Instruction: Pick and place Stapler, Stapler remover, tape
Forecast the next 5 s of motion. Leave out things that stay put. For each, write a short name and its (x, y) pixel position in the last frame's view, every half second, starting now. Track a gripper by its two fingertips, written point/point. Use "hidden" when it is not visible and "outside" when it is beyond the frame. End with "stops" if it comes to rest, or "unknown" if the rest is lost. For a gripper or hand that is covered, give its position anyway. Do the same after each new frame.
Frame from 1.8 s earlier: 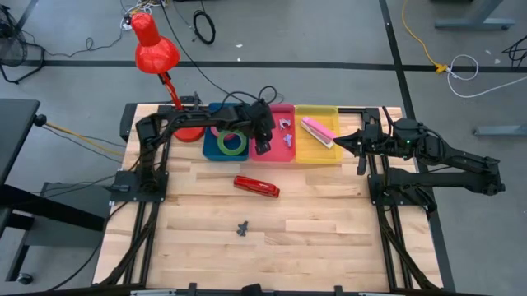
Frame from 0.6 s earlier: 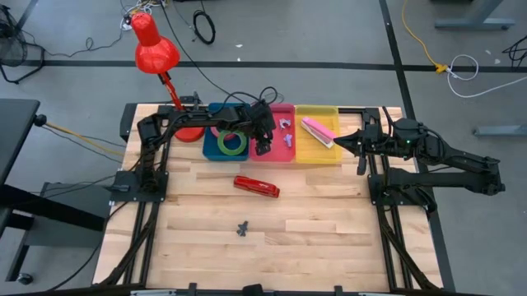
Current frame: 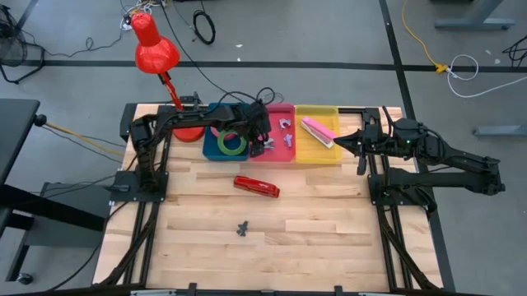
red stapler: (256, 187) (256, 187) (256, 187) (256, 187) (256, 187) (256, 187) (256, 187) (257, 187) (262, 183) (270, 176) (279, 168)
robot's left gripper: (263, 135)/(265, 147) (265, 151)/(265, 165) (262, 180)/(259, 194) (259, 187)/(255, 201) (249, 176)/(247, 189) (244, 175)/(243, 188) (246, 178)/(244, 190) (246, 179)/(244, 189) (249, 176)/(247, 186) (261, 166)/(259, 177) (270, 155)/(268, 166)

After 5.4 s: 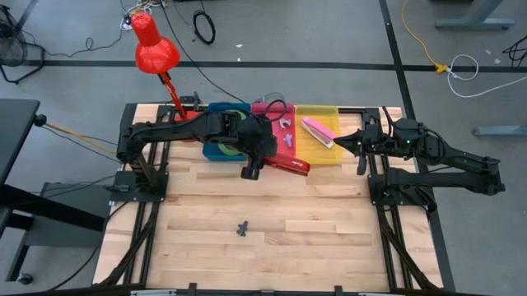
robot's right gripper: (333, 141)/(334, 140) (334, 138)/(334, 137) (331, 136)/(331, 134) (315, 145)/(318, 133) (314, 146)/(316, 130) (309, 149)/(310, 133) (295, 160)/(296, 144) (293, 162)/(294, 146) (289, 165)/(290, 150) (287, 166)/(288, 151) (285, 168)/(286, 154)

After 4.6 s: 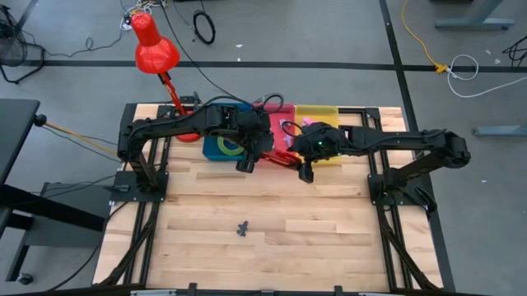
red stapler: (278, 157) (278, 157) (278, 155) (278, 155) (279, 155) (291, 144) (306, 130) (312, 131) (313, 134) stops
robot's left gripper: (268, 145)/(265, 156) (268, 145)/(265, 156) (267, 145)/(265, 157) (269, 144)/(265, 158) (267, 135)/(263, 155) (255, 127)/(252, 149) stops
robot's right gripper: (286, 167)/(288, 152) (285, 168)/(286, 154) (285, 164)/(286, 156) (285, 165)/(286, 158) (288, 163)/(288, 156) (300, 153)/(301, 146) (313, 140)/(317, 134) (320, 140)/(324, 135) (319, 145)/(324, 141) (317, 146)/(322, 142) (317, 148)/(321, 145)

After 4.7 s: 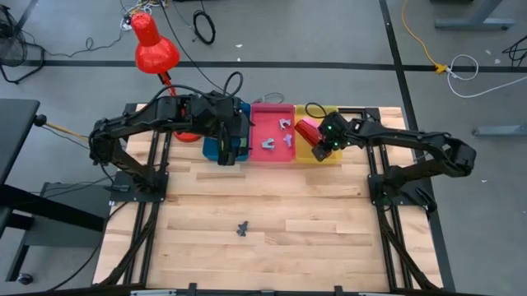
robot's left gripper: (254, 126)/(252, 148) (254, 126)/(252, 148) (254, 126)/(252, 148) (254, 126)/(252, 148) (254, 126)/(252, 148) (253, 127)/(251, 149) (251, 145)/(247, 165) (250, 162)/(247, 181) (251, 168)/(248, 188) (248, 173)/(250, 191) (238, 194)/(233, 214)
robot's right gripper: (317, 146)/(321, 142) (316, 148)/(321, 145) (318, 146)/(322, 142) (320, 146)/(325, 142) (316, 144)/(323, 138) (311, 144)/(319, 136) (317, 138)/(324, 129) (315, 142)/(322, 133) (311, 164)/(312, 153) (311, 177)/(310, 165) (311, 181)/(310, 168)

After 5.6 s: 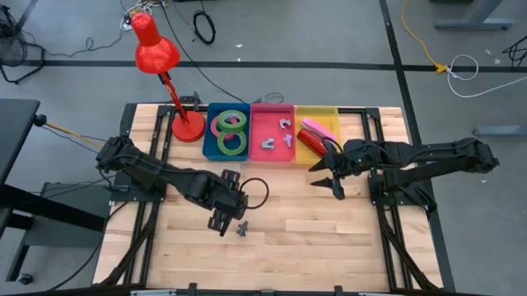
robot's left gripper: (238, 194)/(233, 211) (235, 204)/(231, 219) (237, 215)/(232, 229) (241, 215)/(235, 226) (242, 220)/(234, 228) (245, 223)/(236, 229) (247, 224)/(239, 229) (245, 225)/(241, 228) (243, 228)/(241, 229) (242, 228)/(242, 228) (247, 229)/(247, 229)

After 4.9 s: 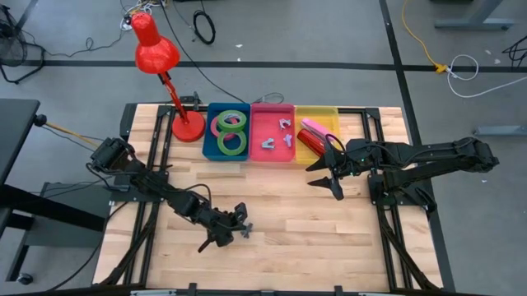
dark gray staple remover: (247, 230) (257, 222) (269, 209) (276, 187) (275, 163) (273, 148) (271, 135) (269, 125) (268, 126) (266, 129) (266, 133)
robot's left gripper: (245, 229)/(245, 229) (252, 225)/(252, 225) (266, 207)/(266, 207) (274, 184)/(274, 184) (273, 160)/(273, 160) (269, 139)/(269, 139) (264, 121)/(264, 121) (266, 121)/(266, 121) (265, 121)/(265, 121) (266, 120)/(266, 123) (266, 116)/(266, 124)
robot's right gripper: (308, 184)/(306, 171) (308, 184)/(306, 171) (308, 176)/(308, 166) (320, 169)/(320, 169) (326, 168)/(326, 168) (333, 166)/(333, 166) stops

